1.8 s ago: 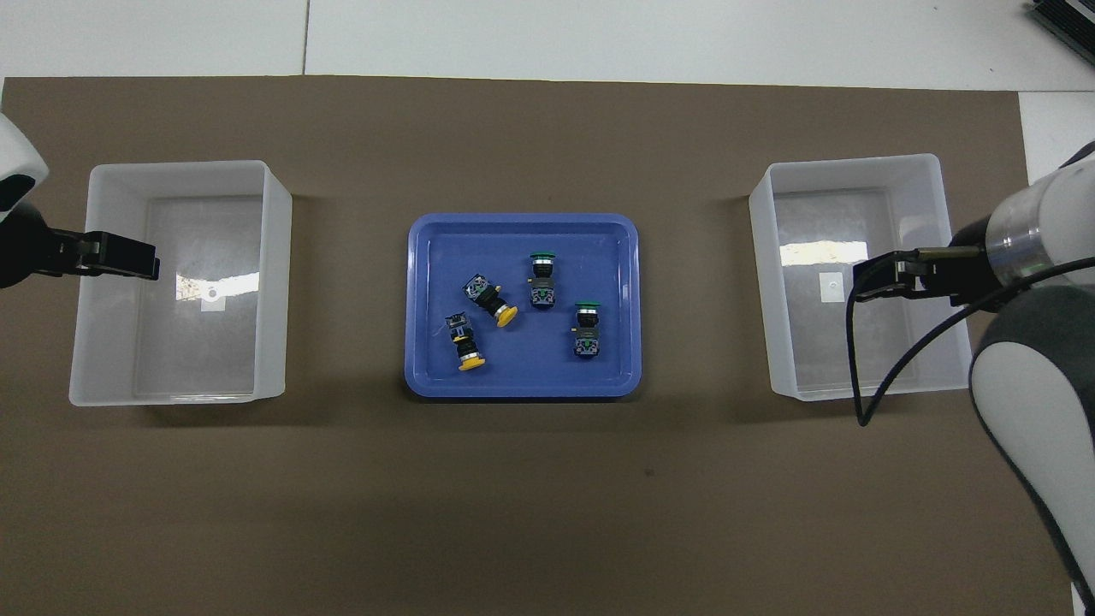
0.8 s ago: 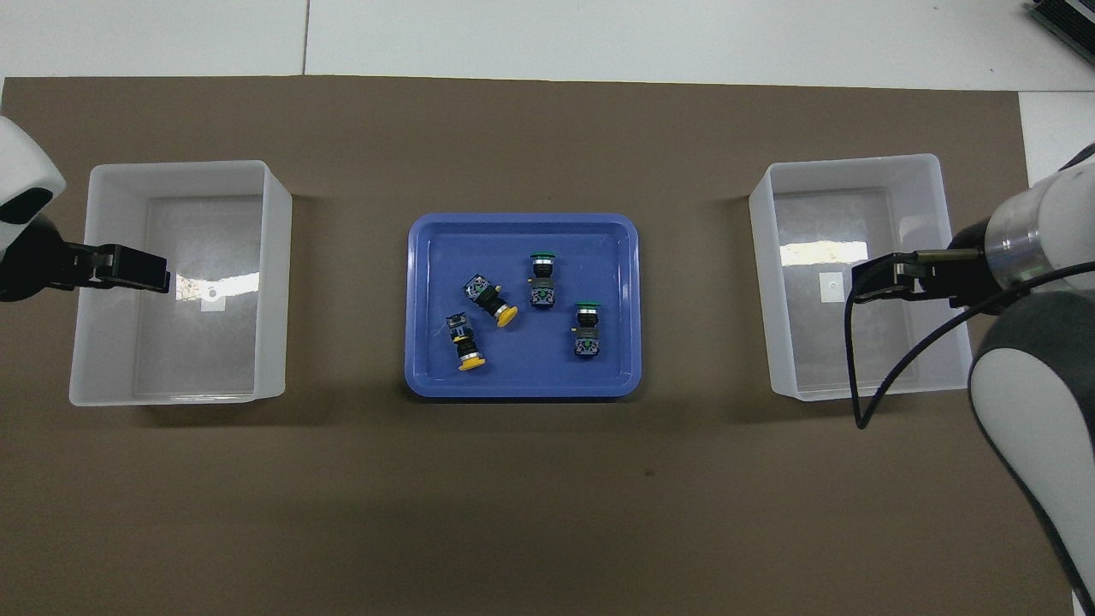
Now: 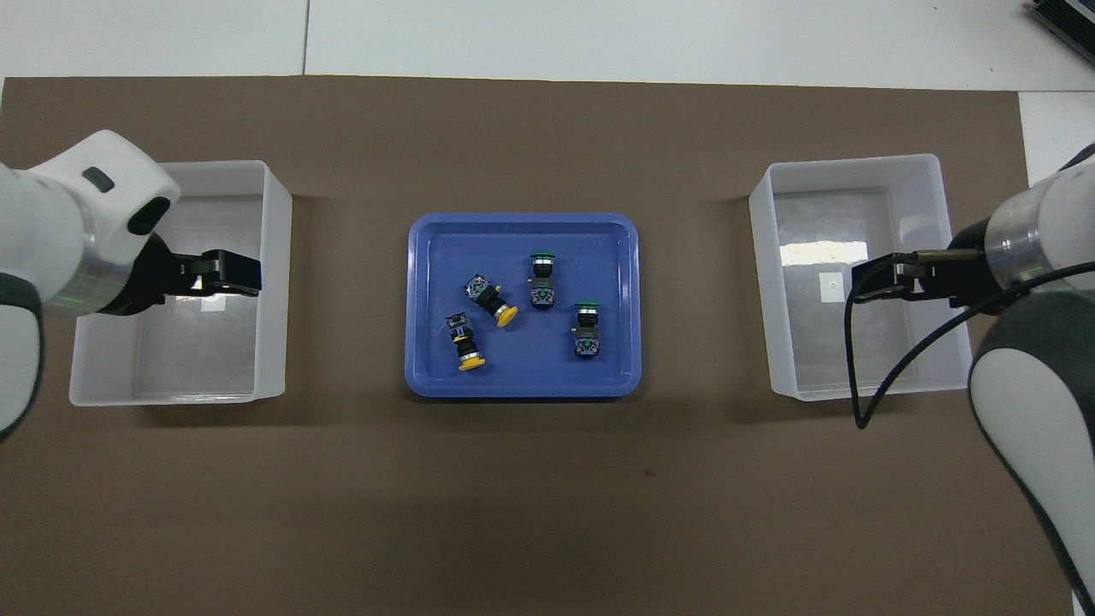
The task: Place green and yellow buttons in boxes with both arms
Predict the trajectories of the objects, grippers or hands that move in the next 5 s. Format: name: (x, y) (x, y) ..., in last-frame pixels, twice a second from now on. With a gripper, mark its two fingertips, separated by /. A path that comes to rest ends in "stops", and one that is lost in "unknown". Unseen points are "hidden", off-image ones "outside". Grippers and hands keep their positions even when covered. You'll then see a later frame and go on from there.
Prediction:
yellow push button: (464, 342) (464, 342) (464, 342) (464, 342) (464, 342) (464, 342) (464, 342) (459, 330) (362, 288) (215, 248) (213, 265)
green push button: (585, 330) (585, 330) (585, 330) (585, 330) (585, 330) (585, 330) (585, 330) hidden (609, 313) (659, 281) (768, 245)
robot's left gripper: (393, 318)/(318, 330) (444, 312)/(379, 329) (447, 317)/(384, 335) (471, 328)/(411, 345) (484, 327)/(427, 344) (487, 333)/(448, 346) (477, 333)/(459, 340) (439, 287)/(418, 295) (302, 241)/(278, 248) (223, 252)/(199, 255) (219, 270)/(196, 271)
robot's right gripper: (951, 297)/(862, 293) (951, 297)/(862, 293) (949, 293)/(860, 289) (852, 272)/(770, 265) (690, 283)/(620, 274) (633, 305)/(570, 297) (621, 330)/(561, 328) (617, 341)/(566, 339) (602, 338)/(577, 337) (707, 282)/(678, 279) (835, 245)/(805, 248)

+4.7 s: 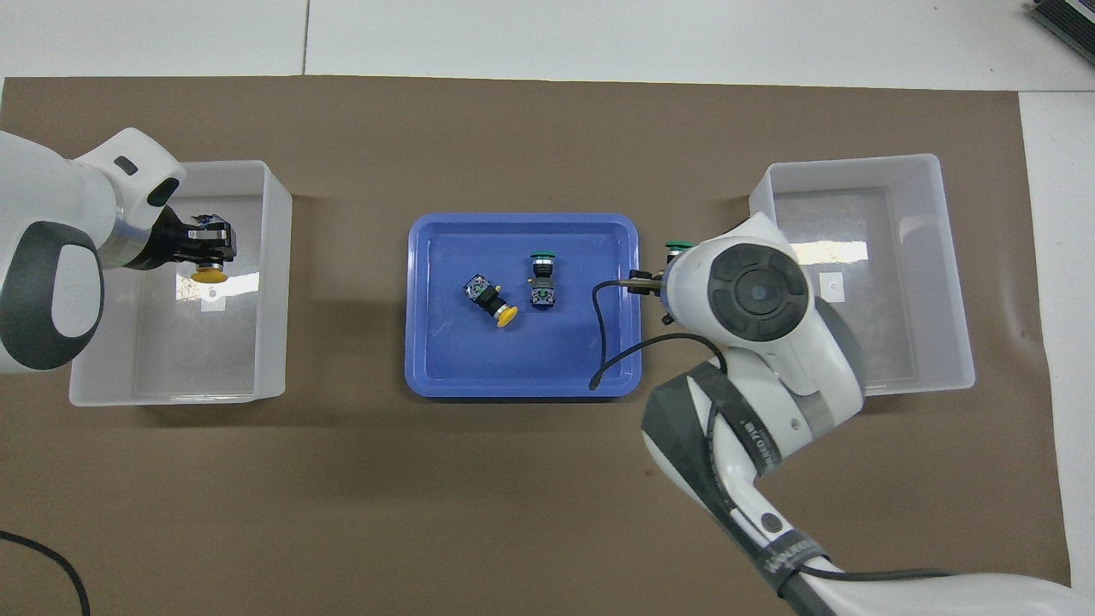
yellow push button: (209, 250) (215, 277) (219, 279) (221, 279) (226, 287) hidden hidden hidden (228, 289) stops
green push button: (678, 274) (838, 223) (842, 212) (838, 217) (843, 220) (843, 221) hidden hidden (843, 221) stops
robot's left gripper: (210, 260)/(186, 261) (230, 278)/(208, 278) (234, 279)/(212, 280) (241, 277)/(200, 277) (245, 244)/(202, 246) (370, 249)/(332, 266) (433, 258)/(400, 281) (457, 264)/(430, 290) (478, 275)/(454, 301) (491, 275)/(468, 301) (494, 278)/(474, 300)
robot's right gripper: (776, 256)/(746, 255) (855, 235)/(827, 239) (856, 224)/(830, 227) (851, 233)/(826, 235) (862, 228)/(824, 231) (880, 216)/(814, 219) (760, 237)/(693, 236) (656, 251)/(592, 254) (599, 268)/(538, 269) (594, 263)/(534, 263) (598, 254)/(538, 253)

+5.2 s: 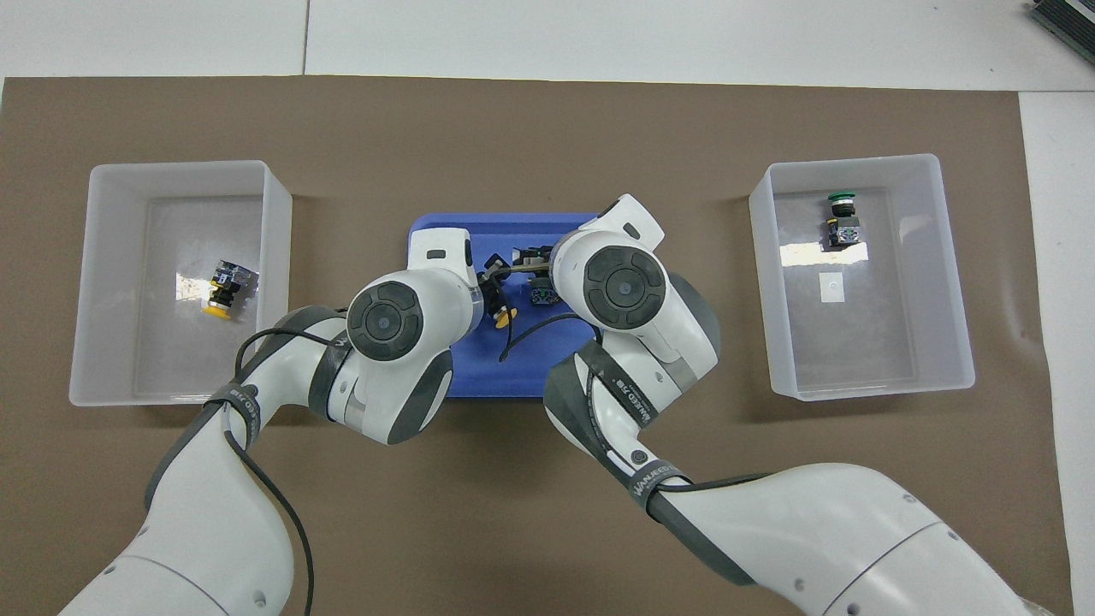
yellow push button: (491, 301) (490, 303) (437, 269) (330, 255) (207, 248) (157, 257) (155, 264) (152, 266) (185, 274) stops
green push button: (542, 281) (542, 281) (542, 281) (542, 281) (561, 276) (646, 252) (736, 217) (780, 207) (859, 197) (859, 200) (845, 208)
robot's left gripper: (493, 279)/(475, 299) (487, 279)/(468, 298) (427, 241)/(403, 259) (309, 232)/(280, 246) (212, 235)/(181, 242) (176, 243)/(145, 247) (170, 252)/(139, 254) (172, 251)/(133, 253) (159, 236)/(119, 238) (156, 224)/(109, 222) (140, 245)/(78, 241)
robot's right gripper: (599, 255)/(539, 254) (603, 253)/(543, 252) (593, 257)/(534, 256) (566, 286)/(509, 287) (566, 294)/(541, 294) (672, 253)/(643, 248) (799, 225)/(768, 223) (862, 220)/(831, 221) (877, 212)/(847, 215) (875, 221)/(846, 223) (850, 219)/(822, 222)

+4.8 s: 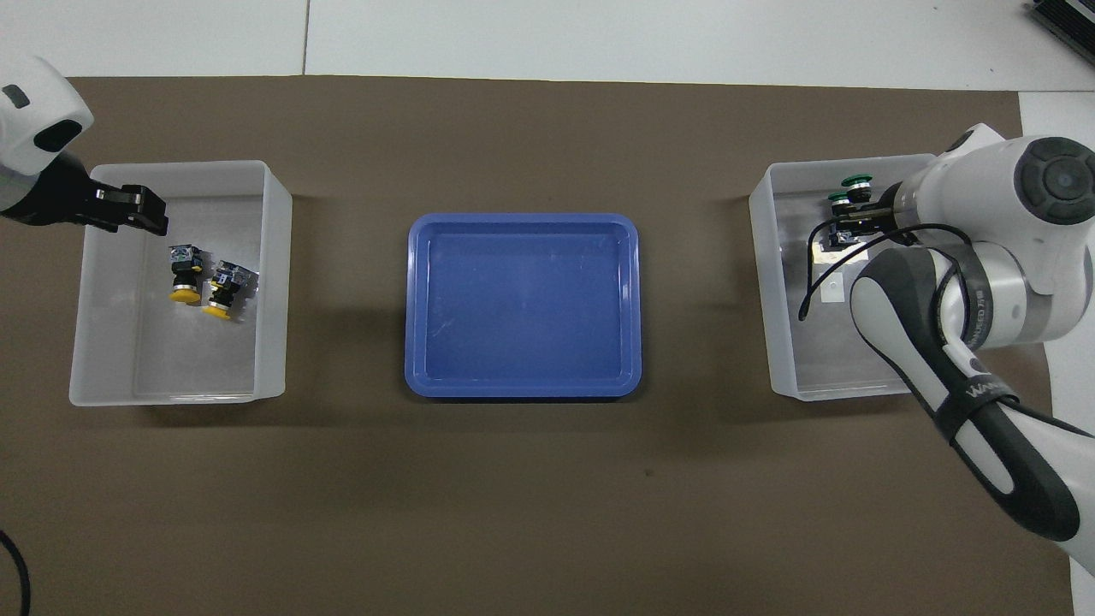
green push button: (857, 205) (829, 212) (812, 218) stops
robot's left gripper: (158, 232)/(106, 229) (143, 259)/(53, 253) stops
robot's right gripper: (866, 219)/(838, 221) (828, 225)/(802, 228) (840, 226)/(794, 230) (876, 218)/(811, 221) (886, 244)/(812, 244) (852, 270)/(776, 265) (882, 265)/(800, 259) (887, 259)/(804, 253) (899, 254)/(814, 248) (913, 255)/(826, 253) (932, 253)/(842, 255)

